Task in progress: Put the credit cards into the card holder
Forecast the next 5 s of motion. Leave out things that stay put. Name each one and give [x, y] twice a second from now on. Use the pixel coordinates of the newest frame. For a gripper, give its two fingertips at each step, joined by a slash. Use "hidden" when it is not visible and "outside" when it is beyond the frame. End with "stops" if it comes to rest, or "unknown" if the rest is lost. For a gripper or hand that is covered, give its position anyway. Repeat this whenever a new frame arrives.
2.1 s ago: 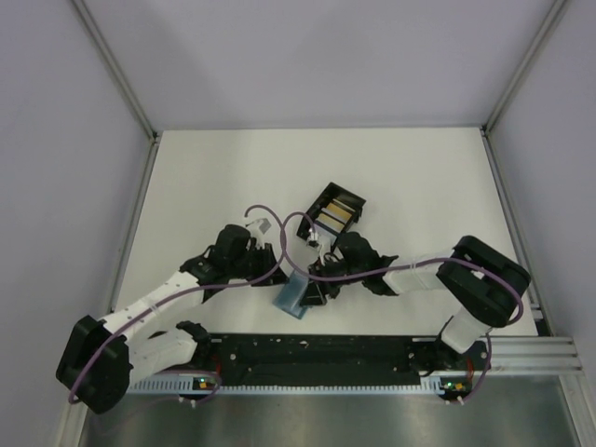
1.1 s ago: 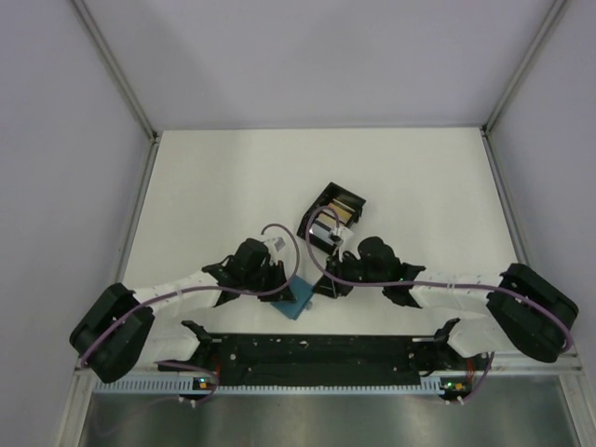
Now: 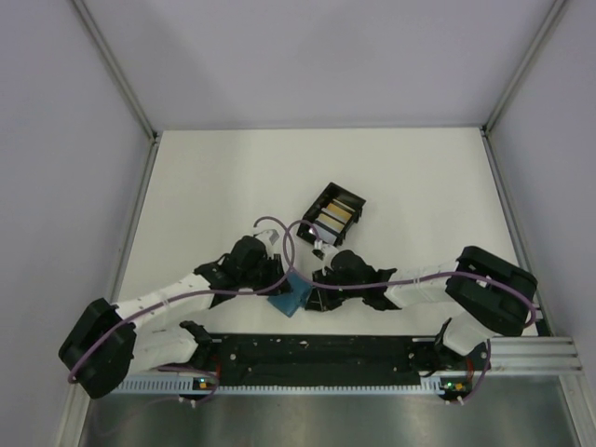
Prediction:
blue card holder: [291, 294] [291, 294] [294, 295] [301, 297] [306, 296] stops
robot's left gripper: [286, 289]/[292, 289] [270, 284]/[279, 283] [277, 293]/[288, 293] [285, 296]/[288, 296] [291, 302]/[294, 301] [293, 303]/[296, 301] stops
robot's right gripper: [305, 306]/[307, 305] [305, 307]/[307, 306] [304, 308]/[307, 307] [309, 304]/[312, 303] [313, 295]/[315, 294] [313, 292]/[316, 291] [312, 290]/[314, 289] [314, 288]/[317, 287] [313, 284]/[316, 283] [313, 288]/[316, 287] [310, 289]/[313, 288]

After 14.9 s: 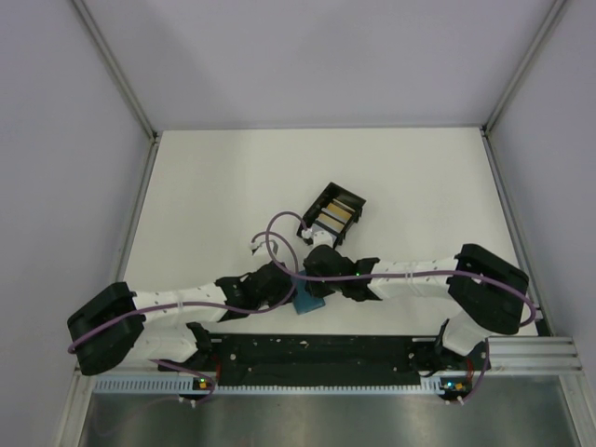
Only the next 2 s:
robot's left gripper: [288, 292]/[295, 291] [287, 292]/[298, 290] [292, 289]/[306, 288] [302, 282]/[316, 281] [271, 270]/[301, 265]
robot's right gripper: [307, 288]/[309, 287] [308, 283]/[317, 280] [313, 289]/[323, 287] [324, 287]/[334, 286] [352, 253]/[377, 255]

